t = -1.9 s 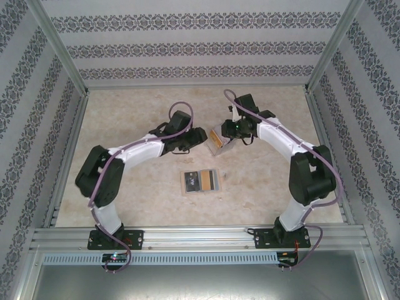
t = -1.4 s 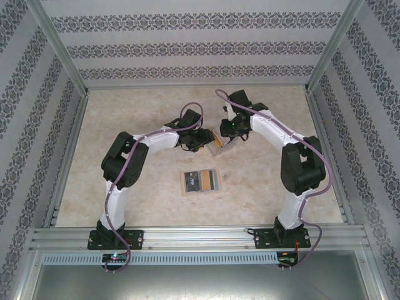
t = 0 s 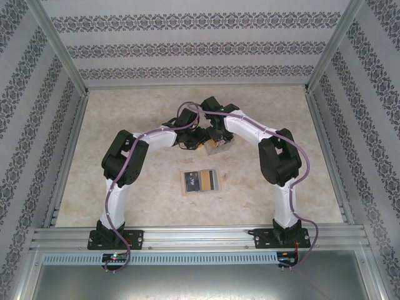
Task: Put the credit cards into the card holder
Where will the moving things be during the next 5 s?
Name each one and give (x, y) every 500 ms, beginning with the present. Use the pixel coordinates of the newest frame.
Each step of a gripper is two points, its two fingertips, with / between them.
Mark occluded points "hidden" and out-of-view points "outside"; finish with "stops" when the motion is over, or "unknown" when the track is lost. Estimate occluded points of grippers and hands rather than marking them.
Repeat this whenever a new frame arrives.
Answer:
white card with black stripe: (221, 137) (221, 137) (221, 137) (221, 137) (222, 137) (222, 136) (223, 135) (224, 133) (220, 129) (217, 124) (217, 121)
robot's left gripper: (203, 144)/(208, 140) (203, 144)/(209, 140) (203, 144)/(209, 140) (203, 143)/(209, 140) (203, 143)/(209, 140) (203, 143)/(209, 140) (203, 144)/(209, 140) (201, 142)/(209, 136) (205, 131)/(211, 121) (212, 124)/(213, 120) (213, 118)/(213, 117)
robot's right gripper: (219, 136)/(225, 133) (219, 136)/(225, 133) (220, 135)/(225, 132) (220, 134)/(225, 132) (221, 134)/(226, 131) (223, 132)/(225, 131) (223, 131)/(223, 131) (226, 132)/(226, 132) (222, 128)/(222, 128) (220, 124)/(220, 124) (220, 121)/(221, 123)

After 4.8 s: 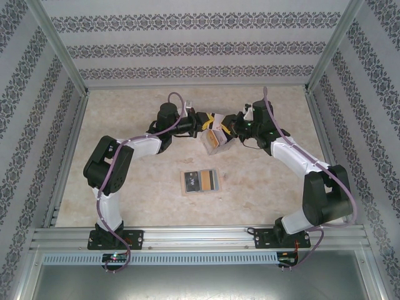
white card with black stripe: (216, 122) (220, 125) (221, 148) (218, 175) (218, 175) (214, 173) (209, 171) (206, 170) (207, 168) (208, 168) (203, 177)
robot's left gripper: (213, 119)/(213, 119) (213, 121)/(213, 117) (185, 150)/(193, 143) (177, 177)/(186, 172) (178, 181)/(187, 177) (179, 181)/(186, 178) (180, 181)/(186, 178) (180, 180)/(186, 178) (178, 174)/(184, 171) (180, 176)/(186, 173) (181, 180)/(187, 177)
robot's right gripper: (221, 123)/(222, 125) (219, 121)/(219, 121) (221, 154)/(221, 154) (223, 176)/(223, 176) (222, 175)/(222, 175) (218, 174)/(218, 174) (211, 170)/(211, 170) (207, 170)/(207, 170) (214, 167)/(214, 167) (209, 172)/(209, 172) (206, 178)/(206, 178)

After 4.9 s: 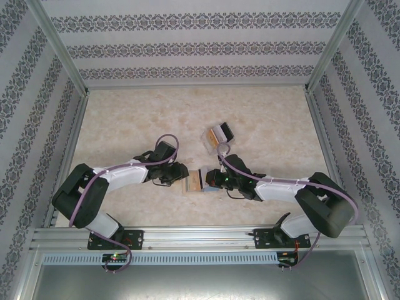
white card with black stripe: (204, 178) (202, 177) (202, 179) (203, 180) (199, 180) (198, 181) (195, 180) stops
robot's left gripper: (180, 178)/(187, 175) (182, 182)/(188, 180) (182, 182)/(187, 180) (182, 182)/(187, 180) (182, 182)/(187, 180) (183, 182)/(187, 180) (183, 182)/(188, 180) (182, 182)/(189, 179) (176, 175)/(185, 172) (175, 164)/(184, 160) (182, 154)/(192, 150)
robot's right gripper: (206, 178)/(206, 178) (205, 179)/(205, 179) (205, 180)/(205, 180) (205, 182)/(205, 182) (200, 181)/(201, 181) (204, 183)/(208, 184) (199, 182)/(201, 183) (196, 183)/(199, 183) (205, 170)/(212, 170) (227, 144)/(235, 145) (220, 133)/(227, 133)

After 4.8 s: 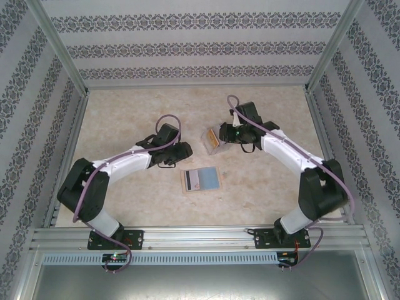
clear box of cards: (218, 138) (218, 138) (218, 138) (218, 138) (219, 138) (220, 138) (220, 138) (221, 137) (222, 137) (224, 136) (227, 135)
white card with black stripe: (219, 136) (219, 136) (219, 136) (219, 136) (220, 137) (220, 137) (221, 137) (222, 137) (223, 137) (225, 135) (228, 134)
robot's left gripper: (180, 157)/(189, 153) (191, 148)/(201, 142) stops
robot's right gripper: (222, 135)/(228, 136) (218, 130)/(224, 129) (217, 131)/(224, 129) (218, 135)/(225, 131) (219, 133)/(226, 129) (220, 133)/(226, 130) (221, 133)/(227, 130) (223, 131)/(228, 128) (225, 131)/(227, 130) (225, 129)/(226, 129) (230, 122)/(230, 122)

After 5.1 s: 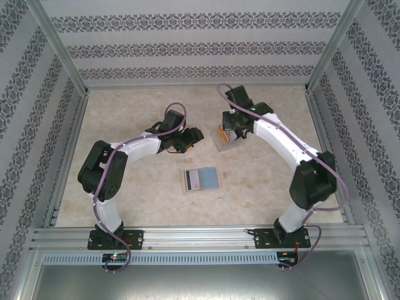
white card with black stripe: (229, 133) (220, 132) (213, 129) (209, 136) (200, 148) (197, 162) (194, 175) (192, 176) (192, 177) (194, 176) (198, 177)
robot's left gripper: (193, 145)/(202, 139) (201, 135)/(207, 126) (207, 132)/(210, 128) (207, 131)/(207, 131) (194, 147)/(194, 147) (190, 161)/(190, 161) (191, 173)/(191, 173) (186, 174)/(186, 174) (184, 177)/(184, 177) (187, 173)/(188, 173) (194, 176)/(194, 176)
robot's right gripper: (231, 122)/(231, 122) (224, 130)/(224, 130) (218, 127)/(218, 127) (218, 131)/(219, 132) (216, 144)/(220, 147) (214, 165)/(218, 166) (217, 173)/(222, 173) (205, 174)/(207, 174) (211, 179)/(213, 179) (219, 173)/(222, 173) (220, 175)/(224, 175)

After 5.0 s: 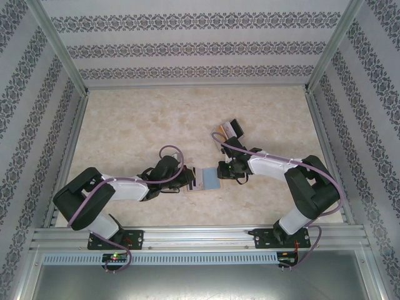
beige card holder wallet: (203, 179) (203, 178) (203, 179) (203, 179) (203, 179) (203, 179) (203, 179) (204, 179) (207, 179) (210, 179) (212, 180)
white card with black stripe: (198, 177) (201, 177) (201, 178) (208, 178) (210, 178) (211, 178) (211, 178) (211, 178) hidden hidden hidden
robot's left gripper: (194, 176)/(194, 176) (197, 176)/(197, 176) (197, 178)/(197, 178) (203, 176)/(203, 176) (206, 176)/(208, 175) (201, 179)/(211, 176) (183, 174)/(197, 170) (180, 179)/(194, 174) (185, 178)/(192, 175) (201, 168)/(208, 165) (212, 173)/(218, 170)
robot's right gripper: (220, 175)/(224, 175) (220, 175)/(224, 175) (220, 175)/(224, 175) (220, 175)/(224, 175) (220, 175)/(224, 175) (220, 175)/(224, 175) (220, 175)/(224, 175) (220, 175)/(224, 175) (220, 175)/(224, 175) (220, 175)/(224, 175) (232, 164)/(239, 166)

